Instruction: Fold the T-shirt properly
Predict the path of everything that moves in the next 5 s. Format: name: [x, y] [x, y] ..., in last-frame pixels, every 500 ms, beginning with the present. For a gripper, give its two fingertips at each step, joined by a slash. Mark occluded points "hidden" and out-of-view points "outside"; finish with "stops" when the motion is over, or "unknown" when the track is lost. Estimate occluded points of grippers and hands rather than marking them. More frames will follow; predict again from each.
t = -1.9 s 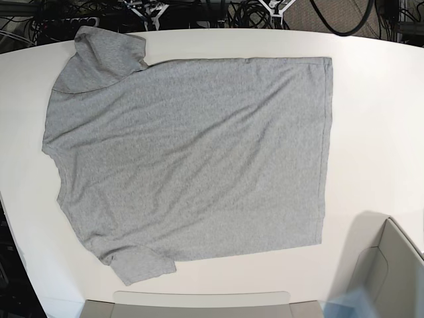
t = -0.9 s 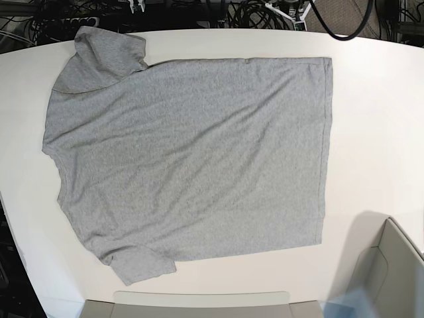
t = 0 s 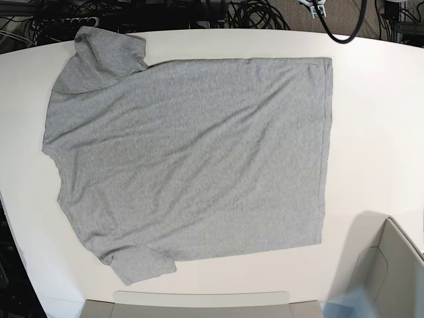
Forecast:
robot's left gripper: [310, 1]/[309, 1] [332, 20]/[331, 20] [347, 54]/[347, 54] [319, 94]/[319, 95] [308, 101]/[299, 100] [296, 100]/[287, 99] [294, 95]/[285, 95] [330, 88]/[321, 92] [337, 74]/[330, 79] [329, 63]/[321, 66] [313, 64]/[306, 66]
robot's right gripper: outside outside [85, 41]/[84, 42] [86, 86]/[85, 86] [87, 93]/[78, 93] [67, 71]/[58, 69] [78, 62]/[70, 59] [80, 66]/[72, 63] [79, 60]/[71, 58] [78, 57]/[71, 54] [91, 58]/[84, 56]

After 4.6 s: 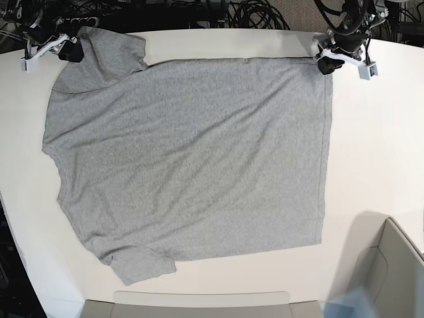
grey T-shirt: [185, 153] [187, 150] [188, 147] [188, 155] [189, 168] [190, 183] [192, 188] [194, 190] stops
robot's left gripper: [324, 60]/[317, 63] [312, 65]/[308, 66] [335, 66]/[334, 66] [336, 81]/[335, 81] [342, 113]/[341, 113] [348, 135]/[347, 135] [348, 154]/[347, 155] [339, 168]/[339, 169] [339, 171]/[338, 172] [341, 175]/[338, 177] [338, 149]/[335, 151]
robot's right gripper: [78, 57]/[71, 54] [91, 57]/[86, 56] [89, 49]/[89, 49] [80, 75]/[79, 75] [80, 106]/[79, 106] [83, 140]/[82, 140] [87, 168]/[87, 168] [92, 191]/[92, 191] [102, 198]/[101, 198] [89, 198]/[77, 200] [63, 142]/[52, 142]

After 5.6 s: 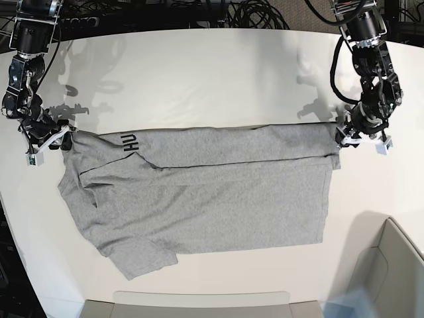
grey T-shirt: [195, 191] [193, 191] [193, 191] [194, 179] [201, 157] [211, 137] [217, 129] [217, 124] [210, 120] stops
robot's left gripper: [339, 139]/[334, 144] [313, 133]/[307, 137] [309, 128]/[308, 129] [315, 108]/[314, 108] [336, 83]/[335, 83] [345, 60]/[344, 61] [350, 57]/[349, 57] [353, 58]/[349, 60] [359, 66]/[355, 67] stops
robot's right gripper: [68, 146]/[58, 145] [69, 146]/[59, 145] [65, 142]/[63, 142] [65, 126]/[63, 126] [60, 106]/[58, 106] [77, 80]/[75, 81] [79, 76]/[76, 76] [82, 69]/[73, 71] [60, 74]/[51, 76] [61, 74]/[52, 77] [59, 70]/[50, 73]

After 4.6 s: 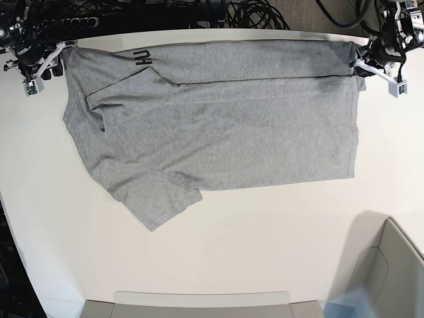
grey T-shirt: [208, 119] [208, 119] [208, 119] [208, 119] [208, 119] [208, 119] [208, 119] [210, 116] [213, 113] stops
robot's left gripper: [358, 67]/[355, 67] [359, 67]/[355, 68] [357, 76]/[353, 77] [374, 91]/[371, 92] [378, 109]/[375, 111] [369, 122]/[365, 124] [341, 149]/[337, 150] [329, 150]/[325, 151] [325, 147]/[322, 148] stops
robot's right gripper: [58, 75]/[49, 78] [59, 70]/[49, 73] [56, 88]/[46, 90] [54, 106]/[43, 108] [60, 112]/[49, 114] [76, 136]/[65, 138] [104, 170]/[94, 174] [116, 171]/[107, 174] [115, 142]/[106, 146] [103, 170]/[92, 174] [111, 178]/[102, 180]

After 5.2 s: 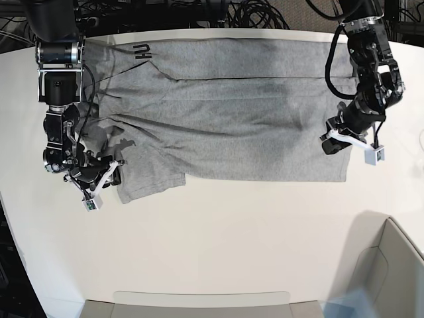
robot's left gripper: [326, 144]/[322, 145] [334, 157]/[329, 159] [338, 168]/[332, 171] [350, 164]/[344, 167] [346, 177]/[339, 180] [342, 167]/[335, 169] [331, 168]/[329, 169] [332, 171]/[331, 171] [342, 170]/[341, 171] [343, 176]/[342, 176] [343, 176]/[342, 177]
robot's right gripper: [117, 177]/[108, 179] [119, 177]/[111, 179] [120, 177]/[111, 179] [120, 176]/[112, 178] [120, 176]/[111, 178] [120, 176]/[111, 178] [120, 176]/[112, 178] [116, 178]/[116, 178] [116, 182]/[115, 183] [114, 193]/[114, 193] [114, 206]/[113, 206]

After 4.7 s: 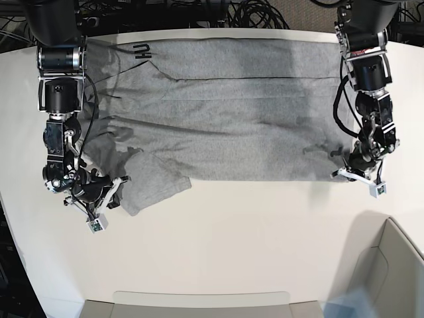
grey T-shirt: [212, 113] [212, 113] [212, 113] [212, 113] [212, 113] [212, 113] [213, 113] [212, 121] [211, 121] [212, 113] [213, 104]
robot's left gripper: [343, 176]/[342, 176] [343, 178]/[342, 178] [343, 178]/[342, 178] [343, 177]/[342, 177] [343, 177]/[342, 177] [343, 177]/[342, 177] [343, 177]/[342, 177] [344, 188]/[344, 188] [344, 169]/[344, 169] [357, 149]/[356, 150] [355, 139]/[355, 139]
robot's right gripper: [114, 203]/[114, 203] [111, 214]/[111, 214] [111, 219]/[110, 219] [116, 205]/[106, 207] [118, 192]/[108, 194] [126, 184]/[116, 187] [125, 189]/[124, 189] [120, 217]/[119, 217] [114, 198]/[113, 199] [112, 183]/[112, 184] [98, 171]/[98, 171]

